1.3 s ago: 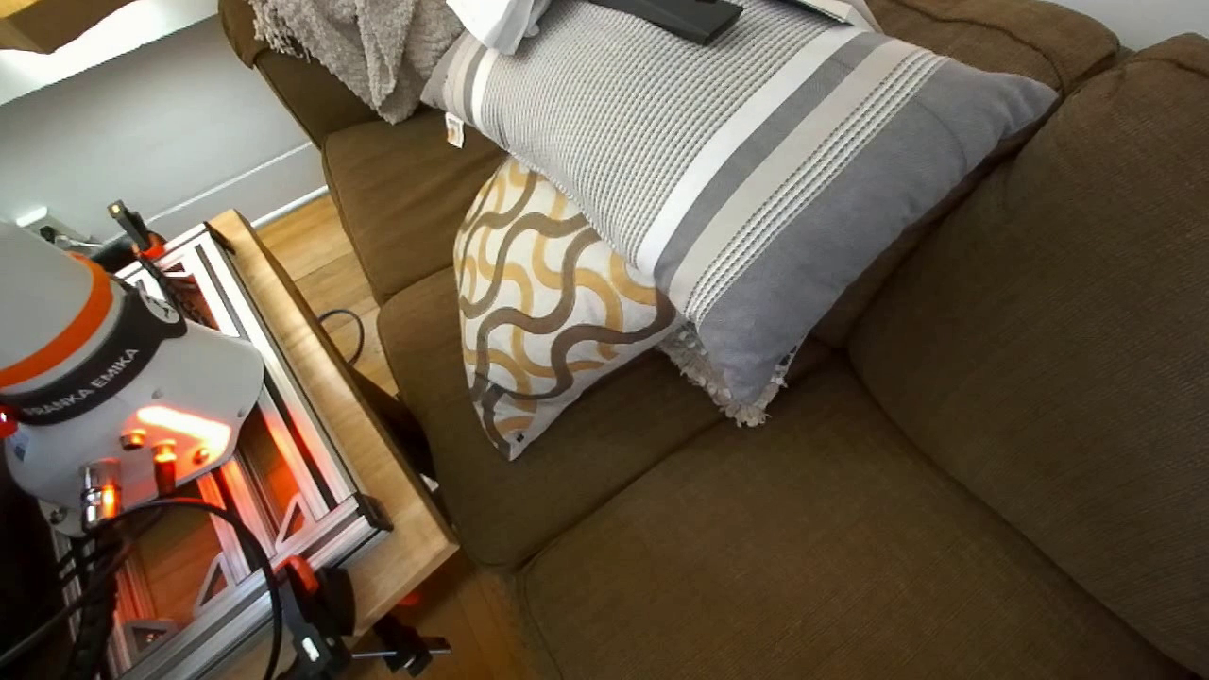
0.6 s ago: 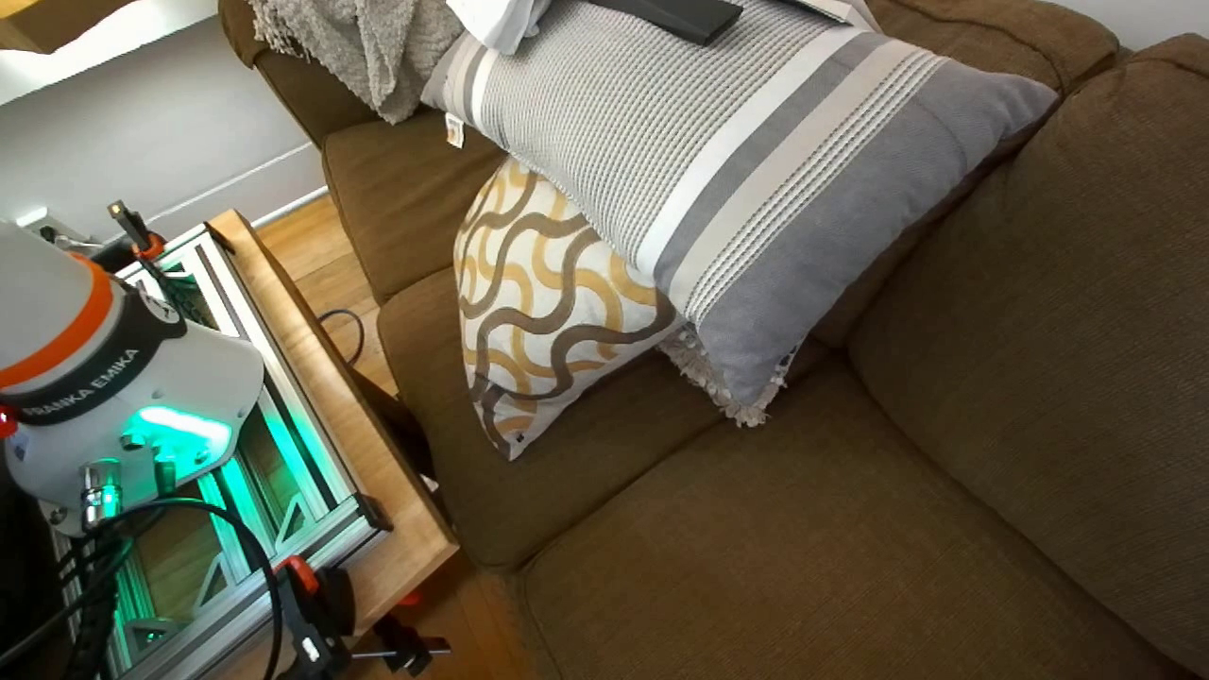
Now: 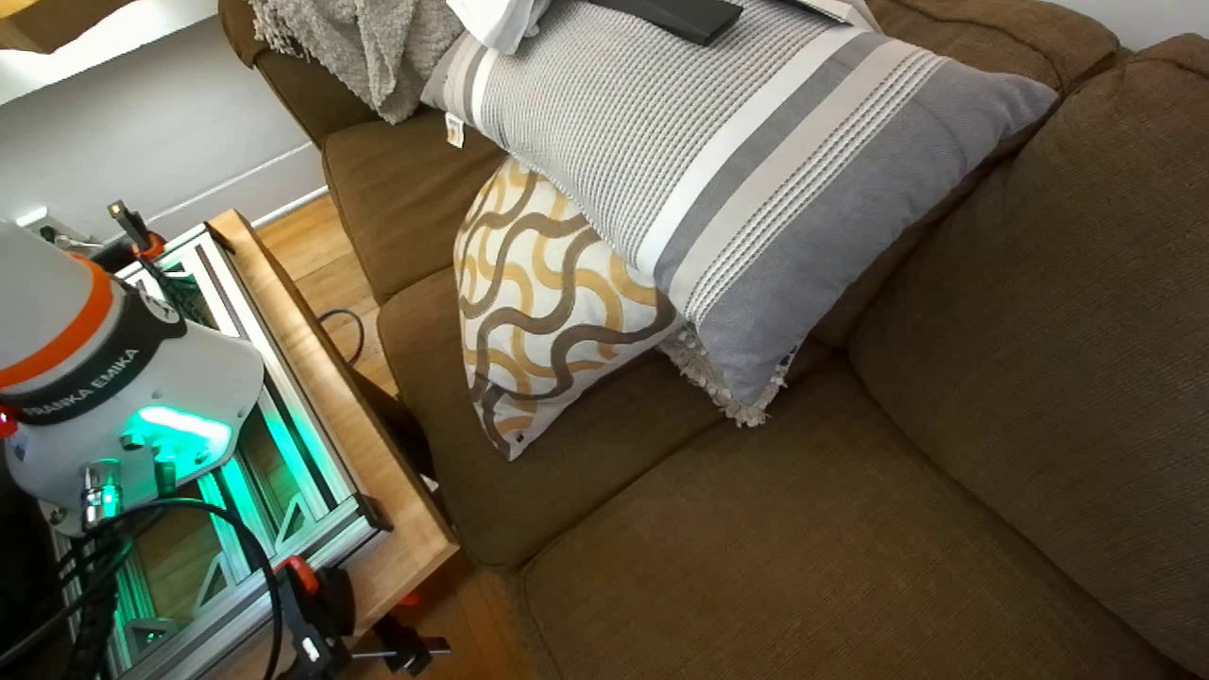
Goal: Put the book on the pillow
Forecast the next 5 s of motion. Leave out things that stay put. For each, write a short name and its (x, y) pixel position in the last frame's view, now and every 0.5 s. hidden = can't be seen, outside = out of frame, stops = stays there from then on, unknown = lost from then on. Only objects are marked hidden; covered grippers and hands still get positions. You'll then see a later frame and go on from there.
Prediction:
purple paperback book: (831, 6) (831, 6) (831, 6) (836, 6) (843, 6) (863, 6) hidden hidden hidden hidden hidden

